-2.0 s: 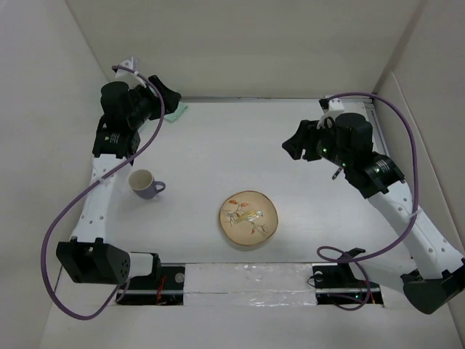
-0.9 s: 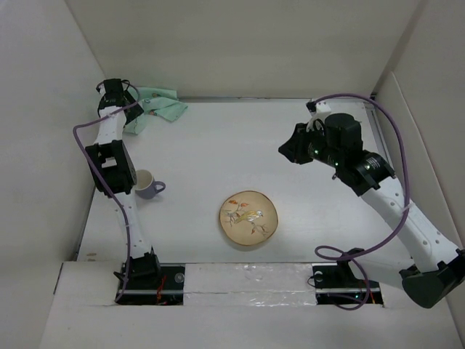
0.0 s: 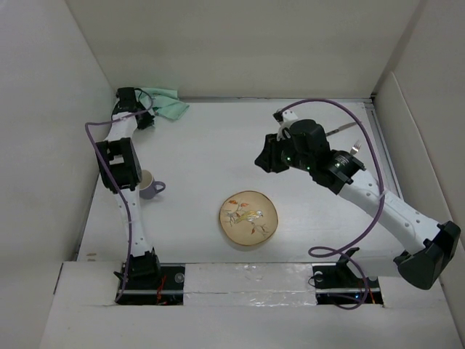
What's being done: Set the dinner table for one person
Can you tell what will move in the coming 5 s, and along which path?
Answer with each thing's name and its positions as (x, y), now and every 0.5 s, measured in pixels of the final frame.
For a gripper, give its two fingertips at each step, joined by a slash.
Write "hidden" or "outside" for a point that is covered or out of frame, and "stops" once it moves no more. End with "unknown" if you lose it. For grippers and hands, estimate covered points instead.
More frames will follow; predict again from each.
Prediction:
green cartoon placemat: (157, 106) (216, 133) (222, 141) (215, 146) (215, 148) (216, 138) (209, 119) (222, 103) (219, 140) (208, 143) (210, 147)
robot's left gripper: (153, 123)/(154, 122) (222, 79)/(223, 78) (197, 84)/(198, 83) (195, 101)/(196, 100) (195, 108)/(196, 107) (195, 90)/(195, 89) (192, 82)/(193, 81) (214, 44)/(215, 44) (215, 69)/(216, 68) (201, 82)/(203, 81) (185, 98)/(200, 91)
robot's right gripper: (254, 161)/(259, 159) (268, 139)/(273, 139) (263, 142)/(278, 141) (257, 164)/(271, 164) (256, 152)/(261, 153) (253, 134)/(253, 134) (283, 61)/(283, 61) (256, 128)/(270, 128) (251, 145)/(268, 146) (239, 172)/(254, 171) (263, 137)/(263, 137)

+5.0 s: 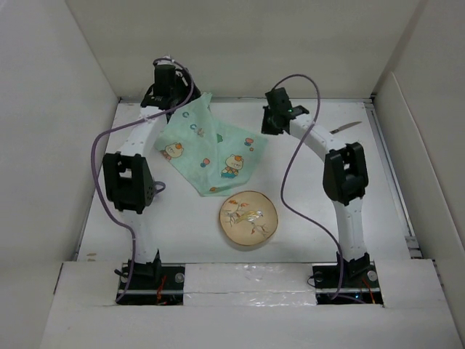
green cartoon placemat: (210, 148) (209, 146) (209, 146) (209, 146) (210, 142) (228, 132) (228, 132) (228, 130) (230, 122) (232, 127) (234, 132)
robot's left gripper: (184, 99)/(198, 92) (162, 133)/(169, 128) (155, 139)/(167, 131) (151, 137)/(163, 129) (144, 140)/(156, 130) (170, 147)/(183, 140) (171, 142)/(184, 136) (186, 141)/(187, 140) (184, 96)/(203, 91) (166, 148)/(186, 143) (167, 149)/(180, 145)
robot's right gripper: (265, 133)/(265, 133) (246, 178)/(258, 178) (243, 171)/(243, 171) (242, 171)/(256, 171) (244, 171)/(244, 171) (277, 135)/(290, 139) (277, 158)/(289, 161) (274, 161)/(274, 161) (281, 142)/(281, 142) (299, 160)/(299, 160) (297, 160)/(297, 160)

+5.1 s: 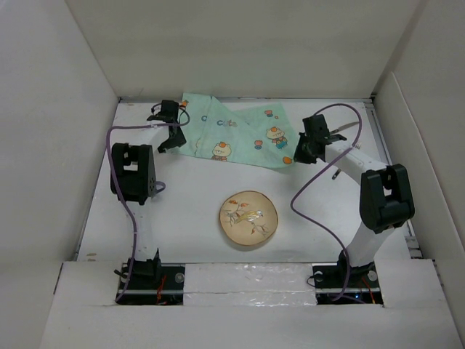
green cartoon placemat: (234, 133) (233, 133) (232, 130) (234, 99) (234, 110) (237, 123) (239, 140) (239, 147) (241, 153) stops
robot's left gripper: (166, 151)/(179, 146) (167, 149)/(173, 146) (171, 138)/(172, 137) (143, 43)/(145, 41) (168, 66)/(169, 64) (169, 112)/(170, 111) (171, 160)/(173, 159) (169, 177)/(170, 176) (171, 181)/(172, 180) (169, 182)/(176, 179) (178, 131)/(179, 130)
robot's right gripper: (296, 160)/(296, 160) (292, 159)/(292, 159) (291, 147)/(291, 147) (324, 73)/(324, 73) (314, 54)/(314, 54) (309, 118)/(309, 118) (305, 163)/(305, 163) (309, 176)/(309, 176) (313, 180)/(313, 180) (311, 182)/(316, 185) (300, 172)/(300, 172)

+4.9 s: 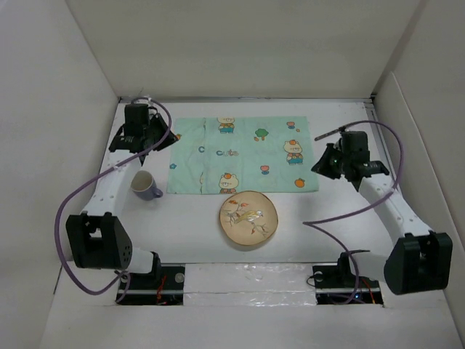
tan bird-pattern plate: (248, 218) (248, 218) (248, 218) (246, 205) (234, 142) (237, 146) (239, 152) stops
robot's left gripper: (175, 140)/(177, 139) (177, 119)/(181, 117) (173, 123)/(179, 121) (166, 117)/(174, 115) (171, 120)/(179, 117) (172, 121)/(180, 118) (172, 120)/(180, 117) (160, 81)/(162, 80) (142, 103)/(147, 99) (131, 127)/(137, 123) (129, 132)/(136, 127)
robot's right gripper: (311, 169)/(311, 169) (272, 215)/(281, 217) (266, 214)/(266, 214) (269, 202)/(269, 202) (255, 139)/(255, 139) (257, 146)/(257, 146) (257, 155)/(263, 157) (266, 137)/(266, 137) (173, 190)/(181, 182) (153, 197)/(162, 187) (154, 192)/(156, 190)

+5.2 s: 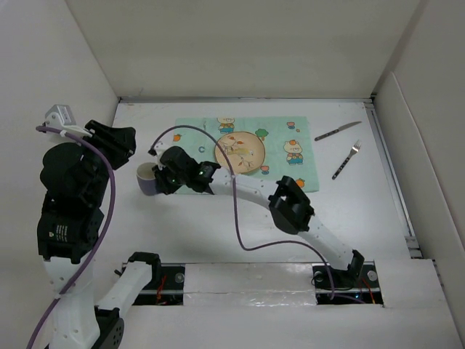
purple mug: (150, 179) (229, 141) (294, 115) (291, 116) stops
dark-handled table knife: (338, 131) (338, 131) (338, 131) (338, 131) (338, 131) (338, 131) (338, 131) (337, 133) (336, 137) (312, 143) (281, 147)
robot's left gripper: (126, 132)/(134, 126) (142, 111)/(150, 106) (188, 106)/(198, 104) (194, 119)/(203, 118) (196, 117)/(206, 116) (205, 117)/(214, 117) (221, 127)/(230, 129) (215, 125)/(225, 127) (208, 127)/(218, 128) stops
robot's right gripper: (157, 187)/(159, 186) (269, 95)/(271, 95) (296, 125)/(298, 125) (291, 124)/(292, 125) (292, 115)/(303, 118) (337, 117)/(342, 120) (329, 127)/(336, 133) (329, 131)/(334, 135) (332, 142)/(333, 143) (318, 115)/(319, 116) (274, 153)/(275, 153)

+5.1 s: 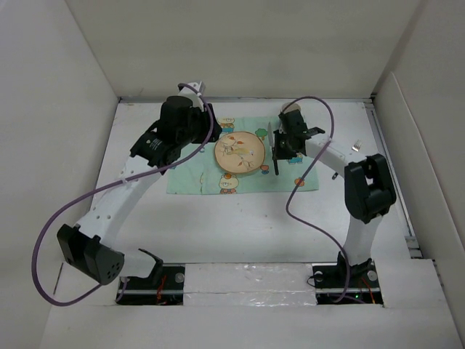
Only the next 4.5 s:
robot's left gripper: (211, 128)/(221, 129) (210, 132)/(220, 132) (212, 132)/(223, 132) (239, 117)/(246, 118) (307, 143)/(319, 149) (326, 170)/(342, 177) (327, 172)/(341, 177) (316, 171)/(326, 176) (283, 135)/(294, 140) (219, 139)/(230, 141)
robot's right gripper: (274, 158)/(275, 158) (280, 162)/(280, 162) (276, 161)/(286, 162) (330, 136)/(330, 136) (381, 84)/(381, 84) (342, 95)/(342, 95) (323, 104)/(323, 104) (343, 113)/(349, 117) (346, 148)/(353, 154) (343, 157)/(349, 163)

